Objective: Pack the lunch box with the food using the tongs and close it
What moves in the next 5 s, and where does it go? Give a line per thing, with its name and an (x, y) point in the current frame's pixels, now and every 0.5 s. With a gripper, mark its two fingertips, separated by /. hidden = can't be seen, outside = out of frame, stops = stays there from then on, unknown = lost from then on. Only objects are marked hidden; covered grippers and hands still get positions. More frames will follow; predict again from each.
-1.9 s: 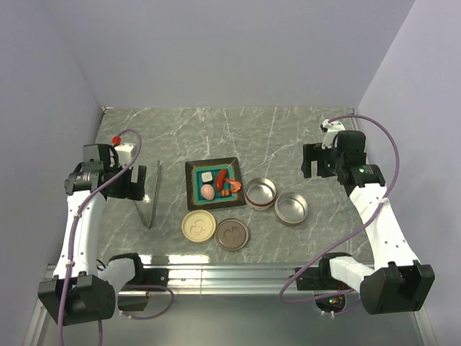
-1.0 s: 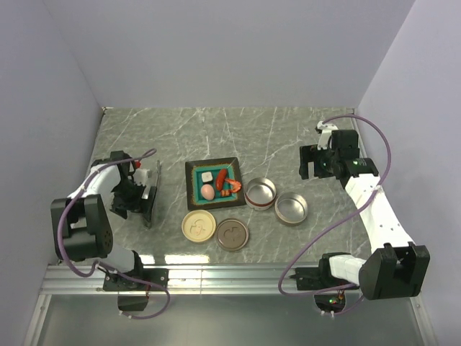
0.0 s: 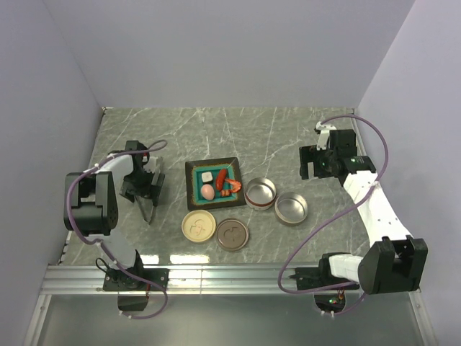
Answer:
metal tongs: (149, 190) (158, 170) (162, 167) (161, 165) (158, 166) (159, 161) (172, 153) (183, 161) (186, 171) (186, 177) (187, 179)
robot's left gripper: (134, 201)/(157, 204) (144, 176)/(165, 178) (148, 174)/(170, 171) (149, 169)/(168, 167) (152, 171)/(162, 172) (157, 165)/(165, 166) (173, 155)/(177, 157) (185, 164)/(188, 165) (190, 172)/(191, 173) (192, 177)/(193, 178) (192, 180)/(195, 183)
robot's right gripper: (301, 173)/(325, 169) (300, 173)/(324, 170) (300, 173)/(323, 170) (299, 173)/(323, 170) (295, 169)/(317, 165) (285, 162)/(305, 158) (265, 150)/(282, 130) (221, 173)/(225, 144) (203, 177)/(199, 153) (201, 173)/(197, 162) (202, 171)/(200, 165)

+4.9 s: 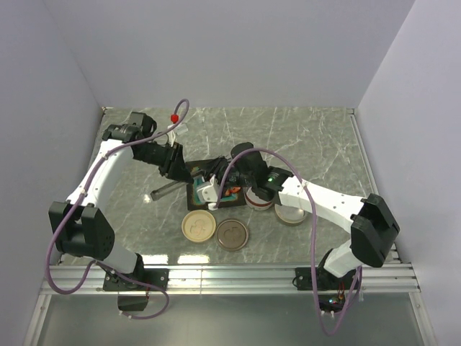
metal tongs: (187, 180) (188, 177) (189, 176) (187, 173) (184, 172) (181, 179) (179, 189) (179, 194) (181, 195) (183, 195) (189, 185)
pink-brown egg: hidden hidden hidden (207, 192) (207, 192) (207, 192) (207, 192) (208, 192) (211, 192) (213, 192) (221, 181)
robot's left gripper: (192, 180)/(194, 181) (192, 180)/(196, 184) (196, 183)/(197, 185) (194, 180)/(196, 182) (183, 177)/(190, 183) (172, 182)/(180, 192) (168, 193)/(176, 204) (168, 196)/(176, 206) (174, 198)/(181, 207) (177, 199)/(183, 208) (178, 196)/(183, 203)
robot's right gripper: (201, 172)/(199, 167) (202, 170)/(200, 164) (203, 171)/(201, 165) (216, 181)/(212, 156) (250, 175)/(260, 147) (274, 180)/(290, 159) (280, 183)/(298, 164) stops

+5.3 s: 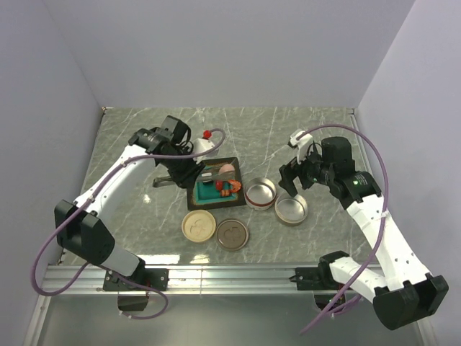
metal tongs: (194, 177) (218, 182) (239, 190) (255, 195) (258, 193) (228, 175) (182, 167) (175, 175) (178, 175) (202, 169) (250, 188)
pink-brown egg: (227, 172) (251, 181) (270, 192) (288, 203) (294, 211) (287, 209) (286, 207) (292, 207) (297, 207) stops
white and black sushi piece: (207, 177) hidden (207, 177) (207, 177) (207, 177) (207, 177) (207, 177) (207, 177) (208, 175) (237, 170) (285, 194)
robot's left gripper: (189, 181)/(193, 188) (215, 188)/(218, 195) (235, 193)/(237, 200) (250, 199)/(252, 206) (252, 196)/(256, 207) (220, 171)/(226, 181) (173, 169)/(180, 179) (168, 176)/(174, 187) (171, 178)/(174, 184) (194, 171)/(196, 178) (245, 191)/(247, 198)
robot's right gripper: (279, 183)/(297, 166) (292, 175)/(312, 164) (299, 173)/(319, 165) (309, 168)/(329, 163) (310, 168)/(330, 163) (309, 169)/(328, 164) (309, 170)/(327, 165) (308, 171)/(326, 166) (309, 171)/(327, 166) (308, 170)/(326, 166) (307, 165)/(325, 163)

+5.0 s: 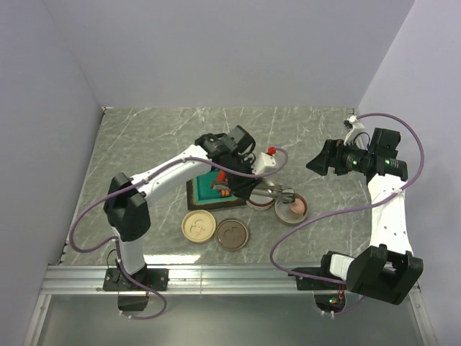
metal tongs: (254, 190) (257, 197) (254, 193) (226, 169) (195, 175) (194, 180) stops
white and black sushi piece: (288, 195) (290, 205) (287, 212) stops
robot's left gripper: (247, 192)/(249, 199) (251, 198)/(252, 205) (249, 195)/(252, 207) (215, 167)/(222, 178) (183, 181)/(193, 190) (184, 186)/(194, 193) (185, 188)/(194, 194) (185, 188)/(193, 195) (187, 188)/(196, 195) (186, 190)/(192, 195) (185, 189)/(191, 194)

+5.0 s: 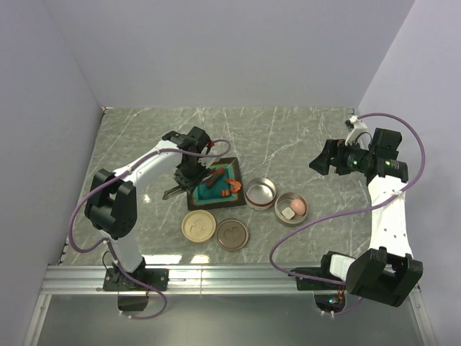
metal tongs: (194, 182) (206, 171) (224, 176) (230, 183) (222, 179) (204, 176) (197, 187) (194, 191) (200, 185) (214, 178) (220, 181)
red sausage: (216, 177) (229, 170) (254, 177) (258, 188) (259, 193) stops
small striped meat piece: (225, 193) (225, 193) (225, 193) (225, 193) (225, 193) (225, 193) (225, 193) (225, 192) (232, 184) (248, 177) (251, 186)
robot's left gripper: (185, 189)/(191, 194) (198, 173)/(204, 177) (222, 184)/(226, 189) (223, 189)/(227, 194) (220, 184)/(227, 194) (196, 180)/(203, 190) (189, 188)/(195, 199) (189, 194)/(192, 200) (191, 187)/(194, 192) (212, 182)/(215, 187) (216, 184)/(221, 195)

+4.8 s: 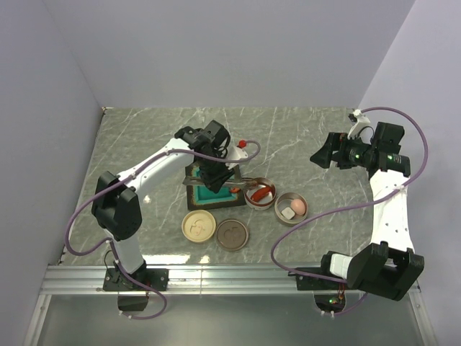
metal tongs: (220, 182) (220, 180) (200, 171) (198, 172) (199, 175) (197, 180) (191, 175) (199, 171) (210, 173) (218, 179) (220, 181)
orange shrimp: (234, 185) (234, 185) (234, 185) (235, 185) (236, 185) (239, 182) (234, 179) (244, 175) (257, 178) (262, 184) (262, 186)
robot's left gripper: (215, 186)/(218, 192) (212, 181)/(218, 192) (193, 175)/(197, 185) (193, 172)/(196, 182) (194, 175)/(196, 184) (192, 183)/(193, 188) (186, 179)/(188, 183) (193, 175)/(195, 180) (207, 178)/(209, 182) (216, 184)/(217, 188) (215, 182)/(217, 192)

